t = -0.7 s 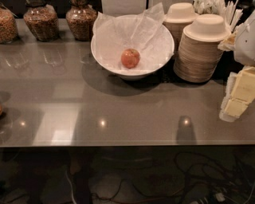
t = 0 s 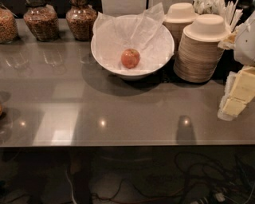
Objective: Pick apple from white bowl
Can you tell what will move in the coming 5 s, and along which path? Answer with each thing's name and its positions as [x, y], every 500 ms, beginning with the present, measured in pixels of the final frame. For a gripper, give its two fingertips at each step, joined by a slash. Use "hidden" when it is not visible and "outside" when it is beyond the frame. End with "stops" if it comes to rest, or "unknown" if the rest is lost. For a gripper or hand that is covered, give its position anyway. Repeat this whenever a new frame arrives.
robot gripper: [224, 118]/[220, 45] [205, 109]/[211, 40] [186, 95]/[201, 30] [167, 81]/[181, 24] [149, 68]/[162, 18] [149, 68]/[162, 19] [145, 60]/[156, 23] [139, 52]/[147, 30] [135, 53]/[139, 40] [129, 63]/[137, 40] [126, 66]/[135, 40]

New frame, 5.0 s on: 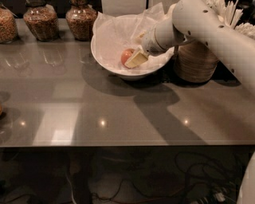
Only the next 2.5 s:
red apple: [130, 58] [130, 58] [130, 58] [131, 57] [132, 53] [132, 51]
robot gripper: [126, 66]/[135, 40] [126, 67]/[134, 42] [126, 67]/[132, 46] [126, 66]/[131, 48] [128, 63]/[132, 44] [129, 62]/[133, 41]

